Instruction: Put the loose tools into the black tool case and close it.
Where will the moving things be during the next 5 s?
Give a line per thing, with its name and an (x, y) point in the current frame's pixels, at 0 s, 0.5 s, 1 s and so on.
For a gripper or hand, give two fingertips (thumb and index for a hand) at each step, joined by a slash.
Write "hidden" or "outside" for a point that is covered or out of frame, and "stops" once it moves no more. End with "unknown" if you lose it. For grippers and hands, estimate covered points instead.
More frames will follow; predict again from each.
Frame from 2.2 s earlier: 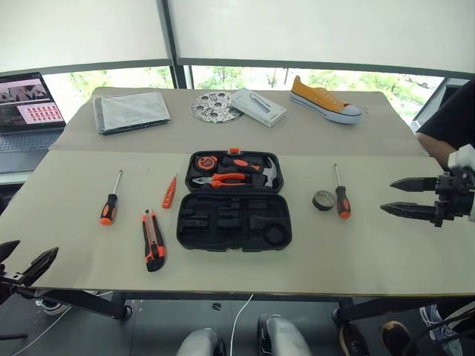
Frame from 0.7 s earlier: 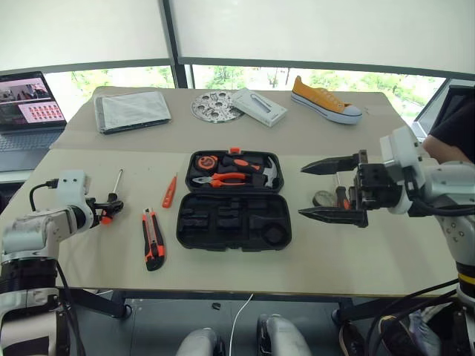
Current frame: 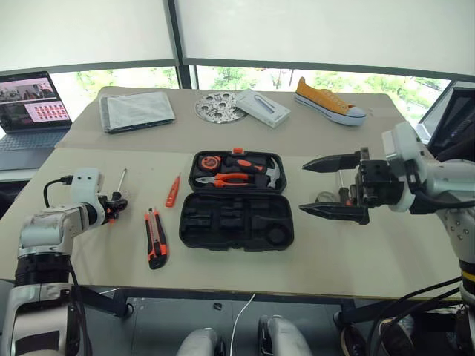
black and orange screwdriver: (116, 200) (151, 194) (199, 191) (222, 195) (227, 197) (229, 198) (231, 198) (231, 197) (228, 197) (225, 198) (222, 199)
black and orange screwdriver: (344, 197) (346, 197) (350, 199) (353, 200) (354, 200) (355, 200) (355, 200) (355, 200) (352, 200) (348, 197) (344, 194)
orange voltage tester pen: (174, 191) (174, 190) (177, 188) (180, 187) (181, 186) (182, 186) (182, 186) (183, 185) (180, 186) (177, 188) (174, 189)
orange and black utility knife: (156, 239) (157, 238) (160, 236) (162, 234) (163, 233) (163, 233) (164, 232) (165, 232) (163, 233) (160, 235) (157, 236)
black tape roll: (327, 201) (328, 201) (332, 203) (335, 204) (335, 204) (336, 204) (337, 204) (336, 204) (334, 204) (331, 202) (327, 201)
black tool case: (237, 202) (238, 201) (242, 201) (244, 200) (244, 200) (245, 199) (246, 198) (246, 198) (244, 198) (240, 198) (237, 198)
left gripper: (113, 200)/(127, 203) (154, 191)/(158, 197) (203, 186)/(203, 195) (219, 192)/(217, 199) (227, 190)/(225, 197) (234, 188)/(231, 193) (229, 195)/(227, 199) (227, 188)/(227, 200) (225, 180)/(228, 213) (226, 179)/(230, 212) (228, 178)/(232, 212)
right gripper: (302, 168)/(298, 207) (312, 180)/(306, 216) (323, 194)/(312, 227) (326, 196)/(313, 228) (327, 196)/(313, 228) (327, 197)/(312, 229) (329, 200)/(313, 231) (342, 195)/(322, 220) (370, 187)/(342, 198) (365, 191)/(343, 198) (360, 194)/(345, 199)
human hand on the left: outside outside (5, 149)/(16, 147) (9, 147)/(21, 145) (9, 145)/(23, 144) (10, 144)/(23, 142) (9, 143)/(23, 141) (11, 144)/(25, 143) (10, 144)/(24, 143) (20, 137)/(34, 136) (29, 130)/(44, 128)

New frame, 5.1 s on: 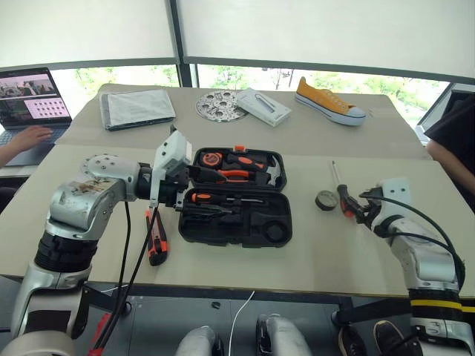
black and orange screwdriver: (343, 194) (341, 192) (340, 191) (313, 185) (258, 188) (247, 206) stops
left gripper: (228, 178)/(232, 211) (229, 179)/(233, 212) (230, 179)/(234, 212) (212, 185)/(217, 219) (177, 203)/(184, 236) (164, 207)/(175, 240) (166, 201)/(177, 234) (167, 199)/(178, 231) (161, 201)/(174, 232) (118, 223)/(141, 242) (84, 241)/(114, 247)
right gripper: (359, 195)/(345, 199) (354, 197)/(343, 202) (353, 200)/(342, 206) (331, 192)/(323, 200) (282, 187)/(279, 200) (267, 199)/(267, 213) (270, 194)/(267, 218) (253, 197)/(251, 212) (241, 200)/(241, 206) (255, 179)/(252, 197) (264, 173)/(261, 207)
human hand on the left: (31, 128)/(46, 127) (37, 126)/(53, 126) (39, 124)/(55, 124) (30, 127)/(44, 125) (14, 131)/(26, 128) outside outside outside outside outside outside

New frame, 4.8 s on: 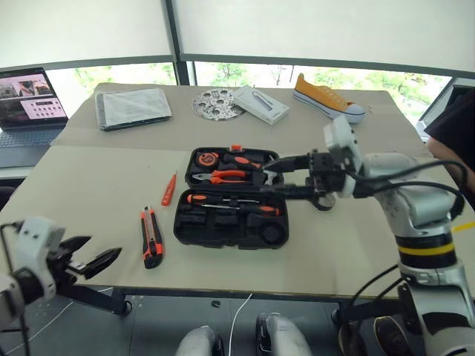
black and orange screwdriver: (217, 200) (221, 199) (223, 199) (224, 199) stops
black and orange screwdriver: (246, 209) (249, 209) (250, 209) (252, 209) stops
orange voltage tester pen: (169, 190) (172, 189) (174, 188) (174, 187) (182, 179) (204, 186) (218, 211) stops
orange and black utility knife: (151, 237) (154, 236) (155, 236) (156, 235) (158, 233) stops
black tool case: (232, 199) (236, 198) (237, 198) (238, 198) stops
left gripper: (92, 237)/(122, 248) (115, 213)/(136, 217) (155, 185)/(169, 188) (169, 185)/(184, 189) (179, 177)/(184, 182) (202, 183)/(201, 191) (216, 208)/(213, 215) (215, 206)/(212, 216) (217, 203)/(213, 214) (216, 205)/(213, 209) (218, 209)/(215, 214)
right gripper: (263, 167)/(259, 191) (262, 177)/(258, 213) (262, 182)/(256, 220) (266, 184)/(258, 222) (275, 191)/(266, 229) (284, 202)/(274, 238) (284, 201)/(272, 237) (283, 200)/(270, 236) stops

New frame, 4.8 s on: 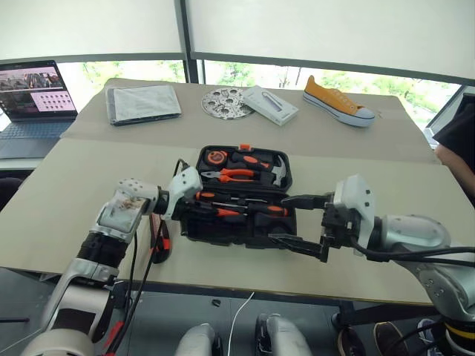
orange and black utility knife: (159, 233) (161, 231) (152, 237) (154, 235) (156, 234) (159, 230) (189, 216) (212, 217) (218, 221) (219, 224) (220, 226)
left gripper: (218, 210)/(216, 214) (217, 208)/(215, 213) (168, 192)/(177, 201) (161, 207)/(174, 214) (154, 222)/(171, 226) (154, 228)/(168, 232) (185, 209)/(186, 225) (208, 208)/(202, 224) (213, 208)/(206, 222) (215, 208)/(208, 219) (215, 206)/(208, 217)
right gripper: (281, 201)/(268, 235) (279, 202)/(266, 236) (271, 198)/(261, 232) (267, 199)/(258, 235) (262, 200)/(255, 238) (264, 201)/(256, 240) (272, 206)/(264, 244) (280, 209)/(268, 246) (280, 209)/(268, 245) stops

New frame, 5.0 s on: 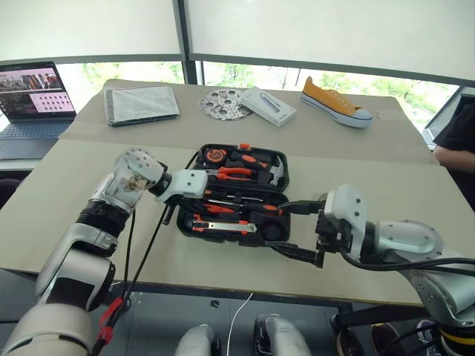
left gripper: (215, 206)/(208, 217) (221, 211)/(217, 217) (212, 218)/(207, 223) (200, 214)/(195, 220) (211, 213)/(207, 219) (217, 216)/(213, 221) (223, 215)/(219, 221) (228, 215)/(224, 221) (217, 217)/(213, 223) (217, 220)/(212, 226) (218, 210)/(214, 215)

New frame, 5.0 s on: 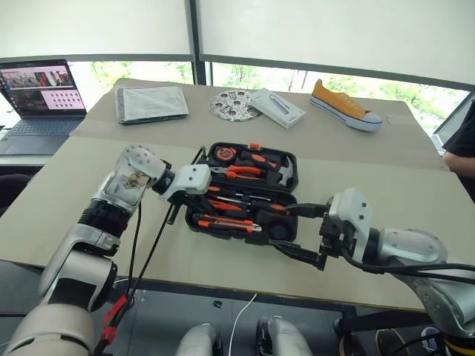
black and orange screwdriver: (232, 193) (229, 193) (226, 194) (224, 194) (220, 194) (223, 194) (223, 194) (223, 194) (224, 200) (224, 216) (224, 225)
black and orange screwdriver: (258, 205) (256, 205) (254, 205) (252, 205) (248, 205) (250, 205) (250, 205) (250, 205) (254, 211) (255, 227) (255, 237)
orange voltage tester pen: (221, 205) (220, 205) (217, 206) (214, 206) (210, 206) (212, 206) (212, 206) (212, 206) (215, 215) (215, 232) (215, 242)
orange and black utility knife: (227, 223) (226, 222) (223, 223) (221, 223) (217, 224) (220, 224) (220, 224) (220, 224) (224, 233) (225, 252) (225, 263)
black tape roll: (338, 205) (335, 205) (332, 204) (327, 204) (301, 200) (277, 223) (272, 229) (272, 229) (279, 234) (284, 252) (285, 264)
black tool case: (246, 194) (243, 194) (240, 194) (238, 194) (235, 194) (237, 194) (237, 194) (237, 194) (240, 200) (241, 216) (240, 225)
left gripper: (218, 210)/(214, 215) (215, 218)/(212, 223) (216, 172)/(218, 202) (219, 184)/(220, 220) (220, 199)/(221, 238) (217, 210)/(212, 249) (217, 207)/(211, 245) (160, 194)/(165, 202) (178, 206)/(179, 212) (182, 225)/(181, 229) (180, 209)/(183, 213)
right gripper: (284, 208)/(268, 241) (284, 208)/(268, 241) (332, 191)/(315, 213) (324, 199)/(313, 211) (296, 200)/(291, 208) (272, 225)/(266, 233) (272, 220)/(267, 243) (305, 204)/(302, 207) (300, 210)/(298, 213) (300, 225)/(298, 229) (302, 210)/(294, 219)

